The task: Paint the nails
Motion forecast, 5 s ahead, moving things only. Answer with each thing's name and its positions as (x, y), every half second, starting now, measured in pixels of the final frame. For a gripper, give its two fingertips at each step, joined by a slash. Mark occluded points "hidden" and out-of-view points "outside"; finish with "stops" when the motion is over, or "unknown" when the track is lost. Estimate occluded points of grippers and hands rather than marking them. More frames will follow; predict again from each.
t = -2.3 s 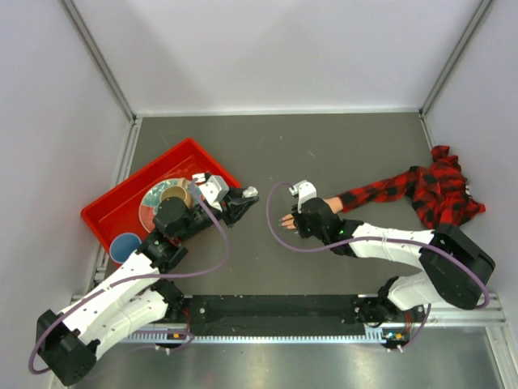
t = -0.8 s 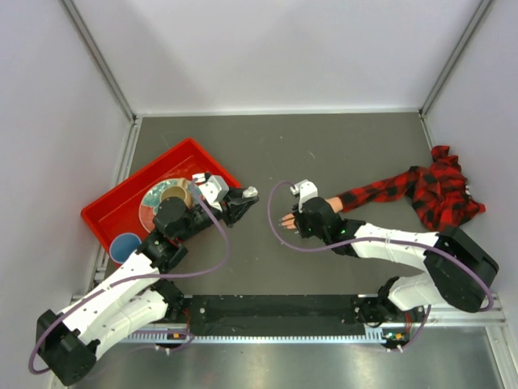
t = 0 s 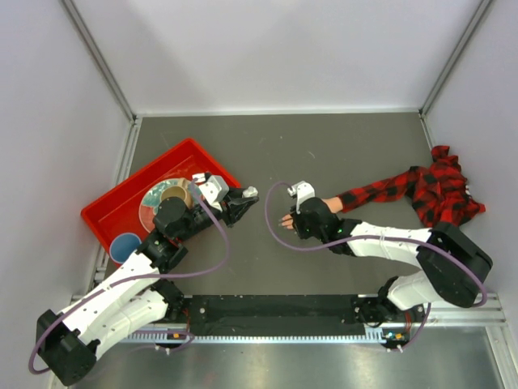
nail polish bottle: (250, 192) (250, 192) (250, 192) (250, 192) (250, 192) (253, 197) (259, 206) (264, 209) (267, 210) stops
white brush cap: hidden hidden hidden hidden hidden hidden (300, 161) (292, 173) (281, 187) (276, 195) (277, 193)
robot's left gripper: (254, 191)/(258, 197) (254, 191)/(258, 197) (254, 191)/(258, 197) (254, 191)/(258, 197) (254, 191)/(258, 197) (253, 192)/(257, 197) (259, 200)/(261, 206) (274, 215)/(274, 222) stops
robot's right gripper: (295, 223)/(298, 221) (292, 222)/(295, 221) (297, 219)/(300, 218) (296, 222)/(299, 220) (294, 224)/(297, 222) (291, 221)/(294, 219) (302, 170)/(305, 169) (280, 175)/(283, 172) (272, 194)/(274, 191) stops

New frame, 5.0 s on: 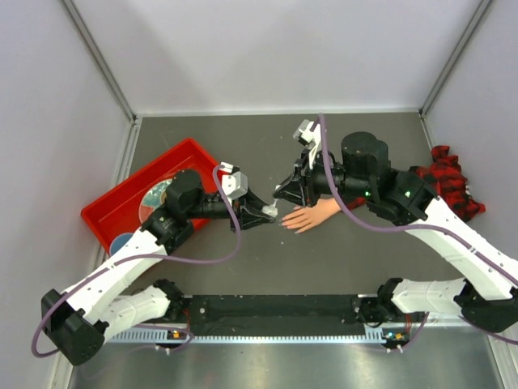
nail polish bottle: (270, 211) (270, 211) (270, 211) (270, 211) (270, 210) (270, 210) (265, 204) (258, 196) hidden (262, 225) (263, 231)
white brush cap: (277, 193) (276, 193) (276, 192) (275, 192) (275, 195) (273, 198) (268, 195) hidden hidden (265, 215) (265, 221)
robot's left gripper: (275, 212)/(275, 219) (275, 212)/(275, 219) (275, 212)/(275, 219) (275, 211)/(275, 218) (275, 211)/(275, 218) (275, 210)/(276, 217) (272, 205)/(274, 211) (262, 187)/(267, 191) (255, 187)/(259, 192) (269, 230)/(269, 236) (270, 234)/(269, 241)
robot's right gripper: (274, 192)/(276, 189) (273, 193)/(275, 190) (272, 193)/(274, 190) (272, 192)/(274, 189) (272, 195)/(274, 192) (270, 199)/(272, 195) (266, 197)/(269, 194) (260, 181)/(264, 181) (252, 187)/(279, 176) (268, 220)/(268, 203) (264, 222)/(263, 214)

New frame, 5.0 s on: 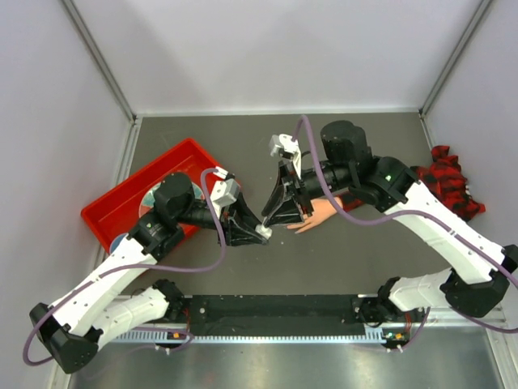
nail polish bottle: (263, 232) hidden hidden (244, 192) (259, 224) (257, 213) (256, 202) (252, 190) (248, 190) (256, 215) (263, 225)
white brush cap: (265, 222) hidden hidden (244, 183) (259, 214) hidden hidden hidden (247, 180) (257, 205) (264, 215)
robot's left gripper: (270, 234)/(269, 241) (262, 203)/(265, 209) (253, 181)/(258, 185) (250, 194)/(253, 199) (267, 227)/(267, 234) (270, 230)/(269, 237) (270, 229)/(270, 236) (253, 182)/(257, 186) (248, 178)/(253, 182) (268, 223)/(268, 230) (272, 230)/(270, 237)
robot's right gripper: (264, 222)/(262, 214) (255, 194)/(256, 193) (252, 172)/(254, 172) (261, 185)/(285, 171) (262, 222)/(262, 207) (262, 219)/(261, 208) (257, 216)/(257, 215) (247, 173)/(249, 173) (239, 175)/(263, 167) (262, 221)/(263, 203) (262, 227)/(261, 214)

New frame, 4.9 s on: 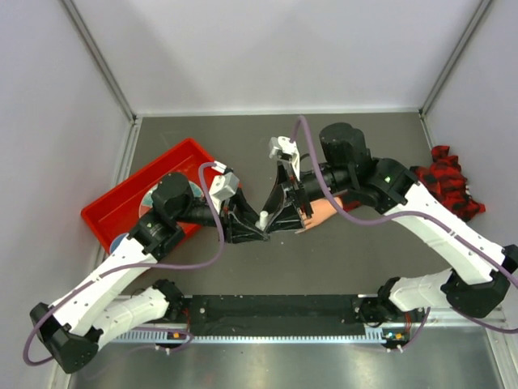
nail polish bottle: (262, 226) (264, 221) hidden hidden (264, 229) hidden hidden (259, 219) (262, 224) (262, 216) hidden
robot's left gripper: (271, 230)/(270, 236) (271, 222)/(271, 228) (259, 180)/(263, 184) (265, 204)/(267, 210) (271, 232)/(270, 239) (266, 204)/(269, 209) (256, 177)/(261, 181) (263, 206)/(265, 212) (271, 228)/(270, 235) (272, 226)/(271, 232) (259, 181)/(264, 186)
robot's right gripper: (264, 229)/(262, 213) (258, 214)/(258, 212) (255, 173)/(258, 173) (259, 188)/(276, 173) (263, 225)/(263, 212) (259, 195)/(260, 194) (252, 169)/(257, 167) (266, 191)/(280, 173) (263, 224)/(263, 210) (257, 216)/(257, 214) (256, 174)/(260, 173)

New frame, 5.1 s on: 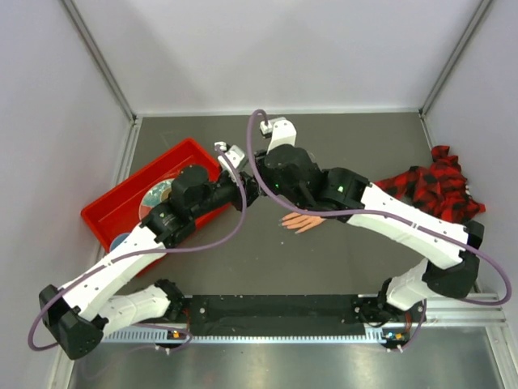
nail polish bottle: hidden (261, 218) (265, 230) (259, 195) (257, 199) (259, 220) (262, 227) (265, 223) (256, 182) (265, 198) (253, 227)
white brush cap: hidden (263, 209) (265, 219) (261, 185) hidden (265, 221) (266, 218) (265, 213) hidden hidden hidden
robot's left gripper: (260, 182)/(264, 186) (268, 219)/(268, 226) (272, 231)/(270, 238) (259, 188)/(263, 192) (262, 200)/(265, 206) (266, 232)/(265, 239) (268, 228)/(267, 234) (269, 223)/(269, 229) (257, 181)/(262, 185) (244, 180)/(264, 202) (172, 175)/(203, 192)
robot's right gripper: (256, 175)/(265, 172) (270, 202)/(277, 187) (263, 224)/(263, 218) (259, 181)/(261, 180) (257, 189)/(274, 176) (266, 227)/(265, 210) (265, 222)/(264, 213) (261, 213)/(261, 211) (256, 171)/(258, 170) (265, 183)/(267, 182) (268, 219)/(270, 217)

